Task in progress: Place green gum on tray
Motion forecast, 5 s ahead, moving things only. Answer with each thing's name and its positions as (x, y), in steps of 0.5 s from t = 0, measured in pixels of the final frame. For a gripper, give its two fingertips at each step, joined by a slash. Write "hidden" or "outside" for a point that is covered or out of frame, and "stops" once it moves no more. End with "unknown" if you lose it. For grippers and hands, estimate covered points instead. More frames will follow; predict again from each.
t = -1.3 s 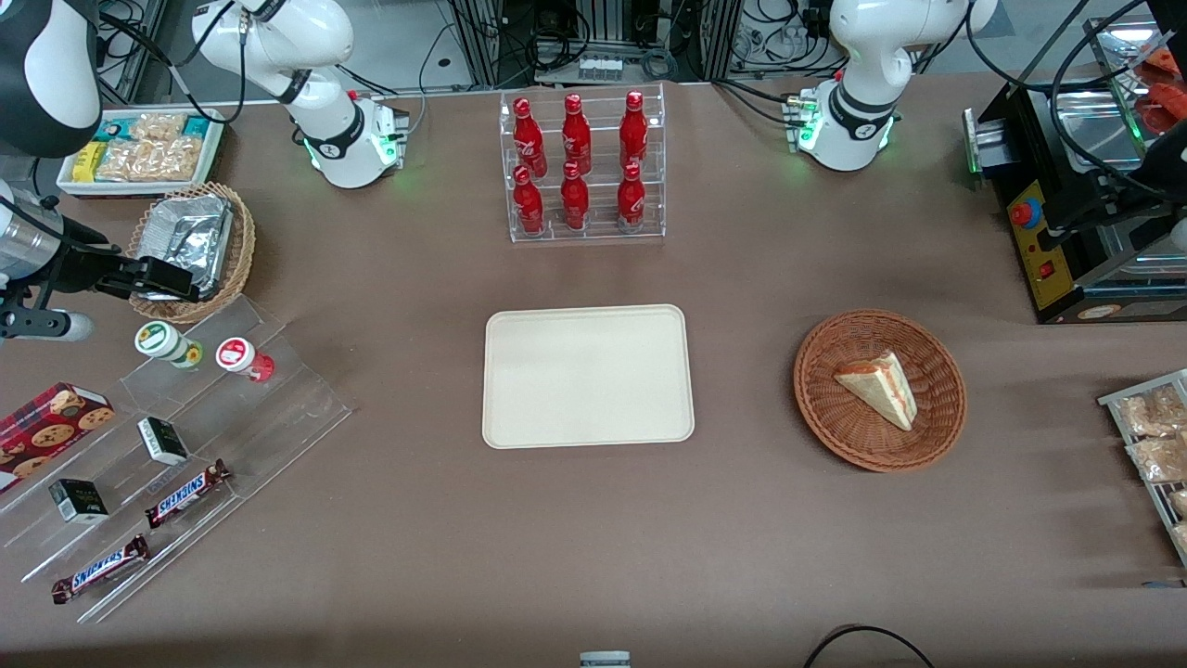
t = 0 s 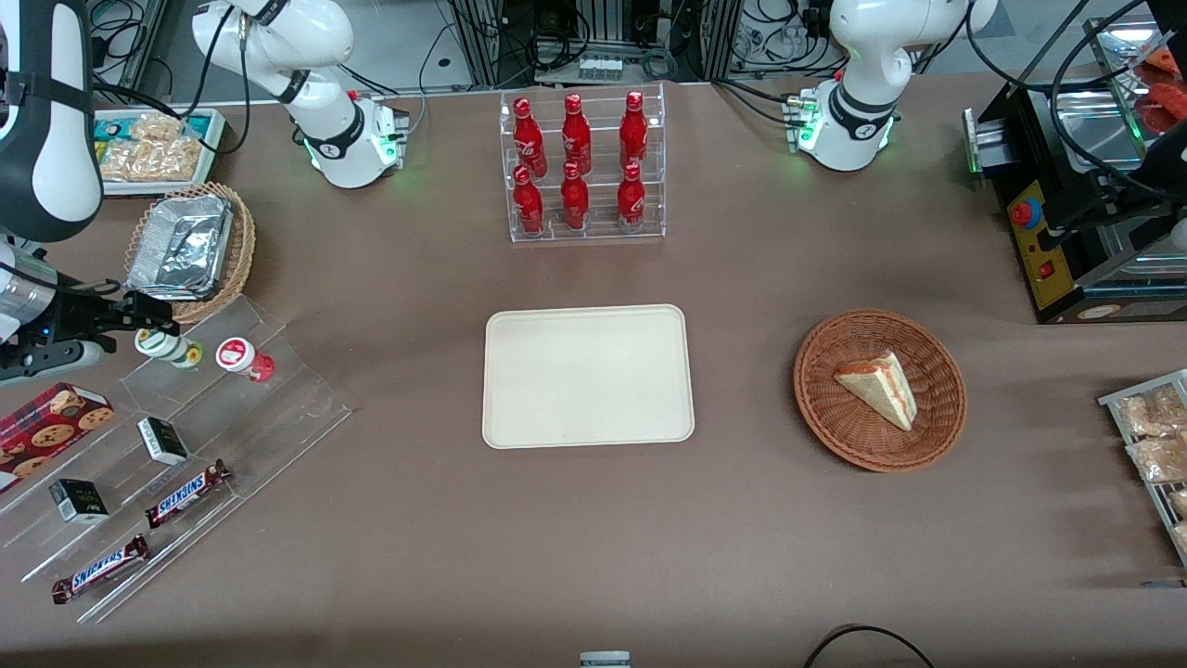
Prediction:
green gum bottle: (169, 343) (169, 343) (169, 343) (169, 343) (170, 342) (171, 341) (211, 335) (253, 328) (361, 321) (483, 313) (560, 323)
gripper: (117, 346)/(175, 332) (104, 360)/(162, 335) (124, 356)/(178, 328) (135, 352)/(186, 323) (150, 350)/(182, 332) (149, 347)/(181, 329) (148, 339)/(181, 318) (224, 332)/(259, 312) (323, 313)/(359, 299) (461, 306)/(497, 297) (547, 320)/(580, 316)

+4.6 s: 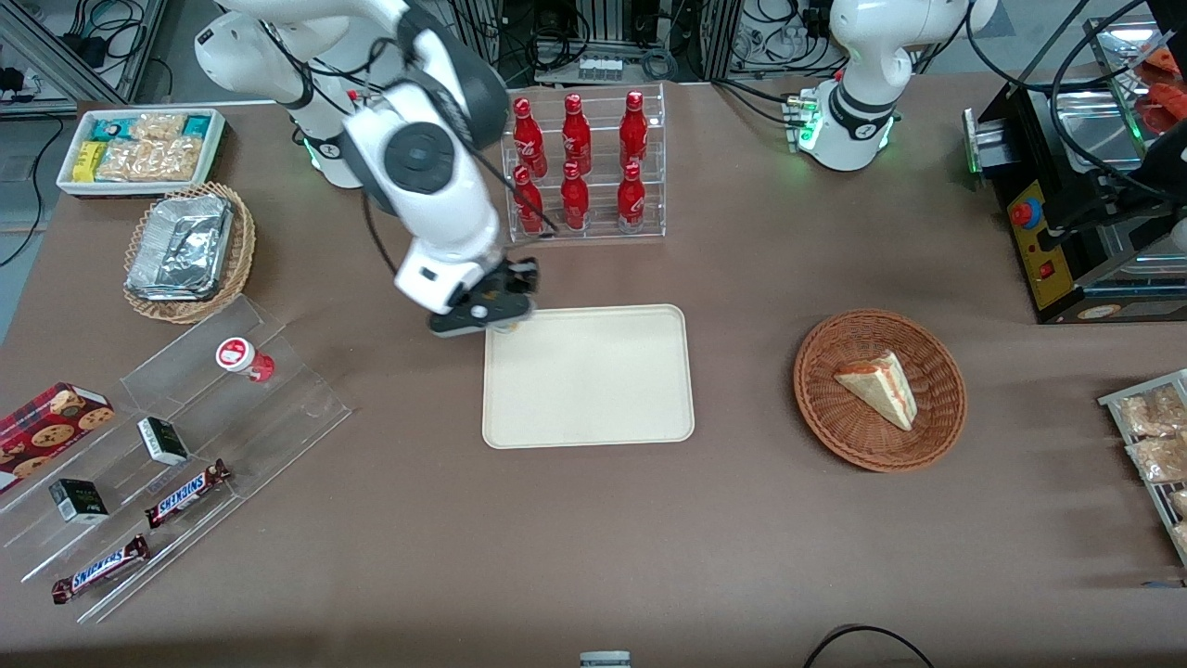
green gum bottle: (508, 312) (573, 326) (591, 336) (589, 341) stops
gripper: (483, 310)/(519, 303) (556, 323)/(589, 319) (577, 332)/(608, 329) (575, 343)/(605, 340) (574, 346)/(604, 344) (565, 346)/(611, 342) (550, 350)/(600, 348) (467, 314)/(523, 310) (325, 297)/(387, 291) (193, 304)/(257, 296) (116, 309)/(181, 304)

